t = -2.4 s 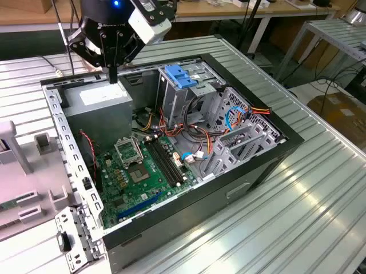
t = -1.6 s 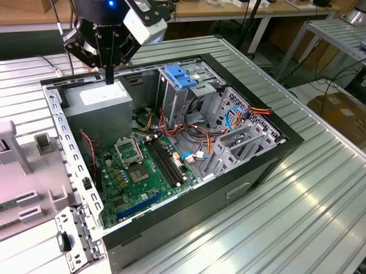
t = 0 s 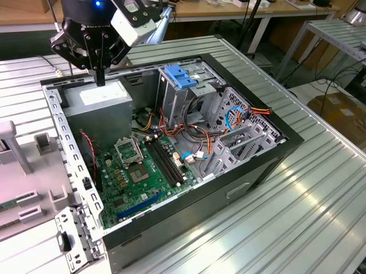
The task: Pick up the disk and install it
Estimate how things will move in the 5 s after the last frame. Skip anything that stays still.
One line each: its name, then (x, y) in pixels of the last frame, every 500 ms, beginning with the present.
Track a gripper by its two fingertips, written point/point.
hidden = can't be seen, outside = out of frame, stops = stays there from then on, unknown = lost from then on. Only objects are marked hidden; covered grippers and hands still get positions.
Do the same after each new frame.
gripper: (101, 85)/(100, 85) (97, 85)/(96, 85) (92, 86)/(92, 86) (88, 87)/(88, 87) (83, 88)/(83, 88) (81, 89)/(80, 89) (77, 89)/(77, 90) (74, 90)/(73, 90) (71, 91)/(70, 91) (67, 92)/(67, 92) (59, 93)/(58, 94)

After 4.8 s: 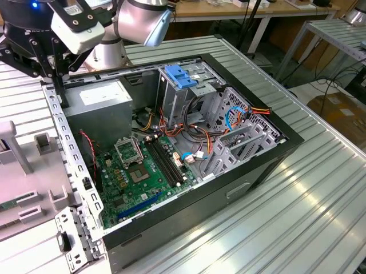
gripper: (64, 92)/(64, 92) (55, 94)/(55, 94) (51, 95)/(51, 95) (48, 96)/(48, 96) (46, 96)/(45, 96) (42, 97)/(41, 97) (39, 98)/(38, 98) (35, 99)/(34, 99) (31, 99)/(31, 99) (27, 100)/(27, 100) (24, 101)/(24, 101)

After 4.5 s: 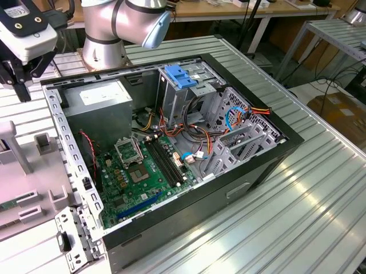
gripper: (27, 100)/(27, 100) (24, 101)/(24, 101) (20, 102)/(19, 102) (14, 103)/(13, 103) (10, 104)/(10, 104) (8, 104)/(8, 104) (6, 105)/(6, 105) (4, 105)/(3, 105) outside outside outside

